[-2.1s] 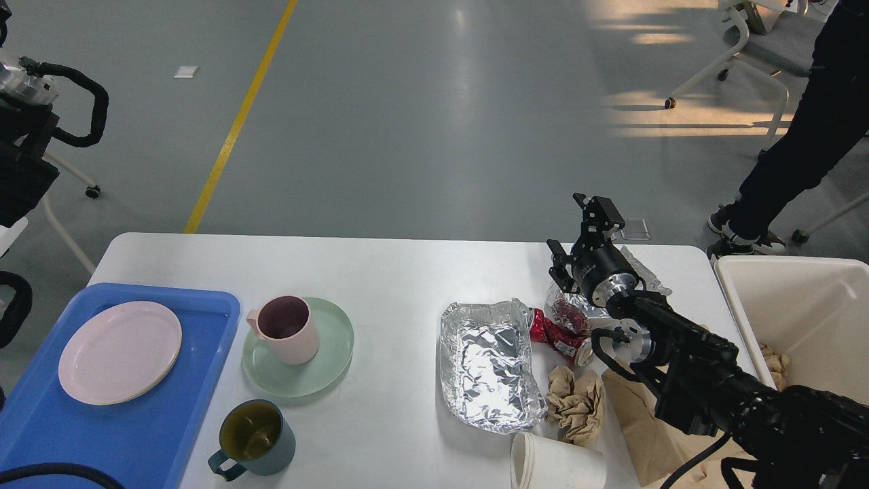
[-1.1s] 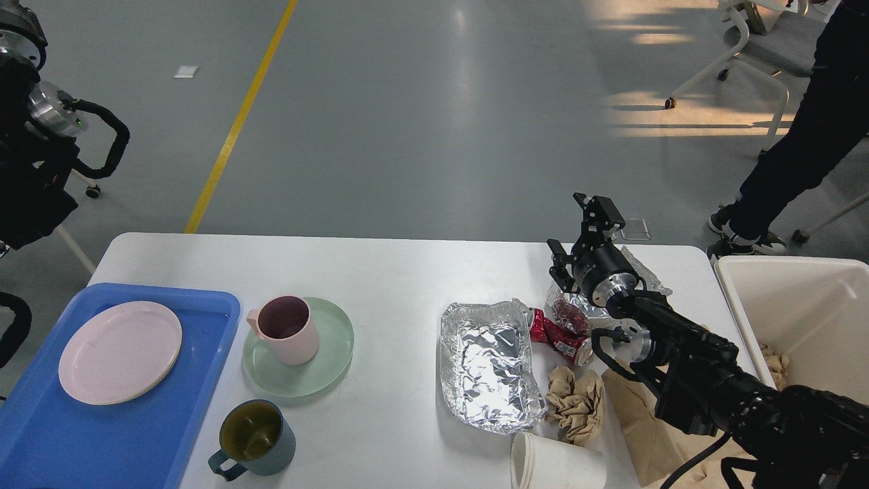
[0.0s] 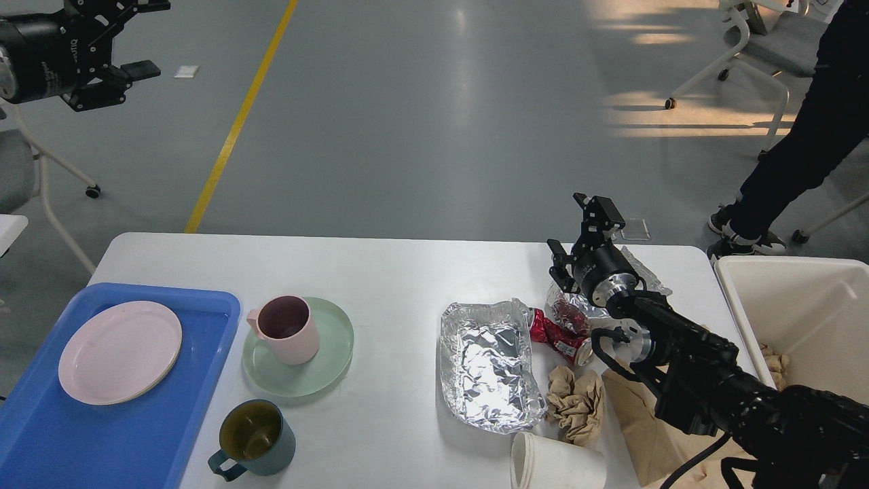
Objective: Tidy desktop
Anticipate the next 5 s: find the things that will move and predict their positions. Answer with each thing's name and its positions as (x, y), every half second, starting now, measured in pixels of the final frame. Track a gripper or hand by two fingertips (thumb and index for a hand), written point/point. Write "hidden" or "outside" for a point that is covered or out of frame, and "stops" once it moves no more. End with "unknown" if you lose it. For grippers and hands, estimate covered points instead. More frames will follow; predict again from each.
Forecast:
pink mug: (285, 330) (284, 331) (284, 330) (284, 330) (285, 330) (285, 330) (285, 331) (280, 337) (260, 343) (184, 324) (24, 372)
robot's left gripper: (166, 3)/(155, 64) (246, 160)/(191, 186) (303, 288)/(246, 289) (325, 281)/(275, 277) (337, 304)/(288, 300) (333, 315)/(287, 312) (321, 323)/(305, 322) (300, 339)/(300, 339) (303, 344)/(303, 344) (248, 317)/(248, 317) (41, 351)/(41, 351)

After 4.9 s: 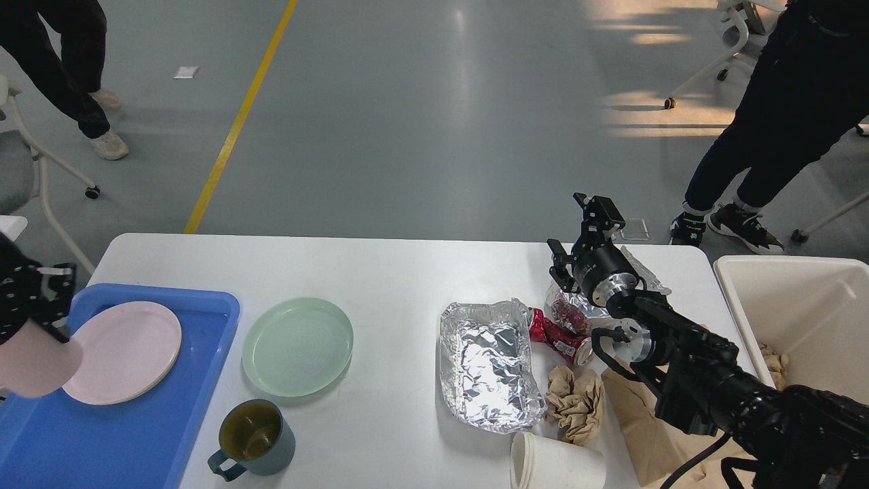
pink mug: (30, 359) (7, 414) (5, 456) (5, 468) (22, 459) stops
hand of seated person on the right: outside outside outside outside outside outside (85, 35)/(98, 44) (62, 18)/(82, 30) (57, 7)/(72, 17) (57, 6)/(69, 16) (65, 15)/(80, 26)
robot's left gripper: (86, 325)/(86, 325) (8, 393)/(8, 393) (22, 434)/(21, 434) (19, 448)/(10, 452) (48, 418)/outside (91, 357)/(17, 388) (232, 321)/(160, 325) (293, 415)/(229, 399) (307, 417)/(251, 403) (308, 431)/(253, 417) (313, 430)/(282, 422)

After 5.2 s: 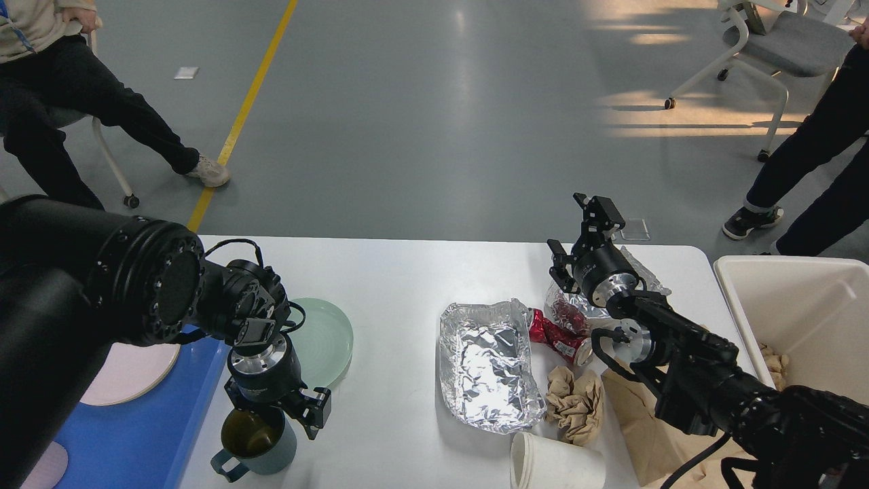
dark teal mug: (257, 440) (249, 447) (214, 419) (125, 363) (58, 396) (113, 428) (128, 446) (122, 461) (118, 470) stops
hand of seated person on the left: outside outside outside outside (96, 182)/(80, 205) (104, 186)/(98, 203) outside outside outside outside outside
hand of seated person on the right: (68, 19)/(86, 31) (89, 40)/(112, 52) (117, 77)/(144, 85) (147, 129)/(176, 127) (159, 156)/(187, 153) (145, 162)/(171, 166) (130, 165)/(151, 175) (115, 170)/(131, 185) (106, 173)/(118, 192) (105, 176)/(117, 194) outside
robot's left gripper: (303, 431)/(292, 428) (283, 449)/(283, 449) (261, 430)/(261, 430) (127, 337)/(127, 337) (94, 389)/(94, 389) (156, 418)/(156, 418) (147, 445)/(147, 445) (153, 452)/(127, 458) (160, 401)/(92, 415) (242, 242)/(178, 244) (313, 340)/(259, 328)

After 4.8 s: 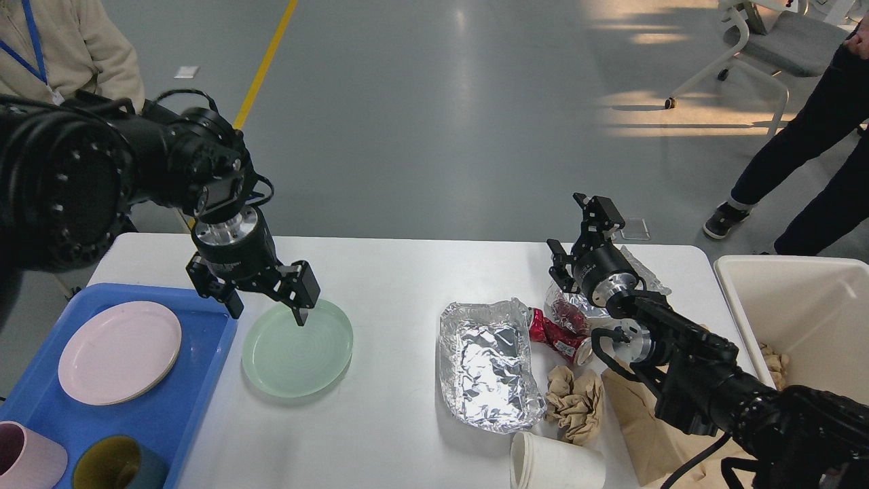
light green plate: (297, 348) (297, 348) (297, 348) (297, 348) (293, 348) (288, 348) (287, 350) (300, 350) (358, 355) (309, 352) (180, 341)
robot's left gripper: (299, 313)/(240, 306) (333, 332)/(285, 318) (351, 358)/(305, 343) (372, 358)/(329, 343) (360, 359)/(325, 347) (334, 360)/(325, 356) (325, 359)/(325, 359) (346, 355)/(346, 355) (420, 349)/(420, 349) (368, 333)/(368, 333) (183, 296)/(183, 296)

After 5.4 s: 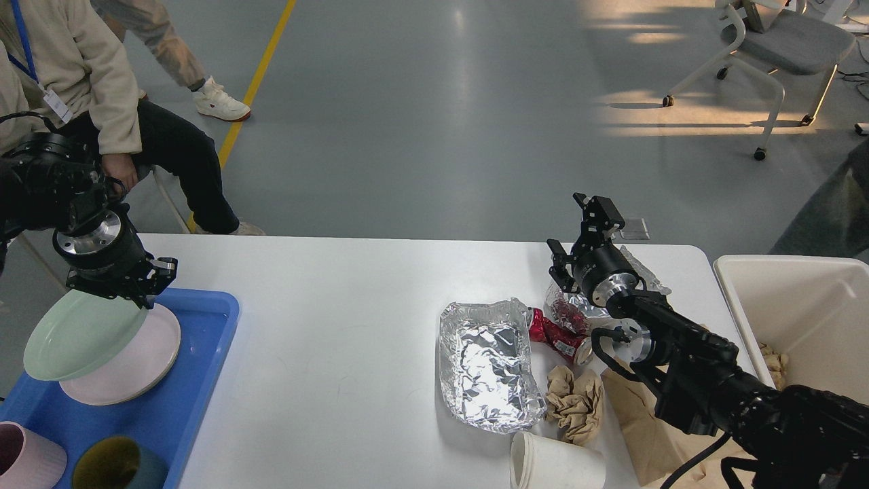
light green plate: (86, 333) (82, 346) (95, 354) (112, 355) stops
hand of seated person on the left: outside outside outside outside (19, 16)/(5, 7) outside (141, 160)/(153, 173) stops
robot's left gripper: (146, 301)/(145, 302) (130, 317)/(128, 317) (149, 329)/(146, 329) (175, 328)/(150, 329) (185, 335)/(130, 338) (233, 247)/(176, 256) (293, 8)/(254, 48) (241, 19)/(211, 63) outside/(243, 47) (277, 14)/(292, 74) (293, 138)/(313, 186)

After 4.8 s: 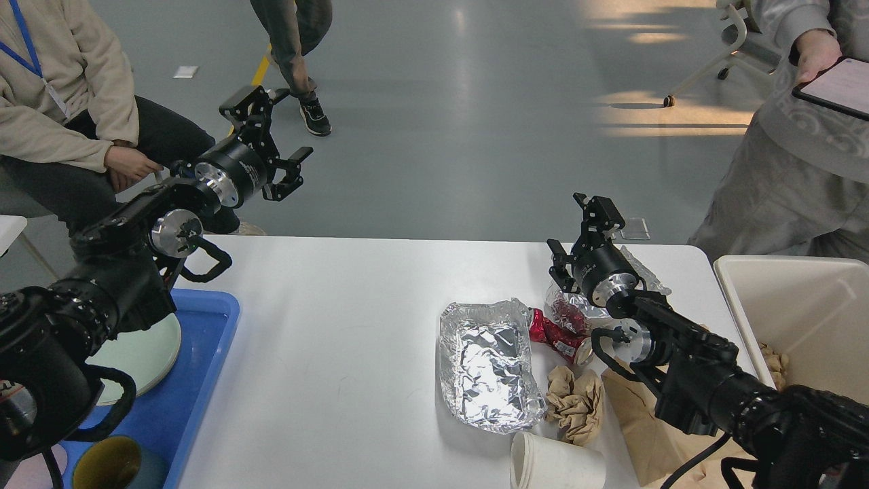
robot's left gripper: (289, 90)/(308, 142) (294, 174)/(314, 219) (225, 137)/(268, 170) (205, 134)/(253, 164) stops
robot's right gripper: (574, 193)/(551, 235) (574, 192)/(551, 235) (574, 193)/(551, 235) (574, 193)/(551, 235) (574, 193)/(551, 235) (574, 193)/(551, 235) (576, 192)/(552, 234) (613, 162)/(579, 202) (683, 150)/(644, 189) (697, 159)/(658, 198) (715, 127)/(674, 168)

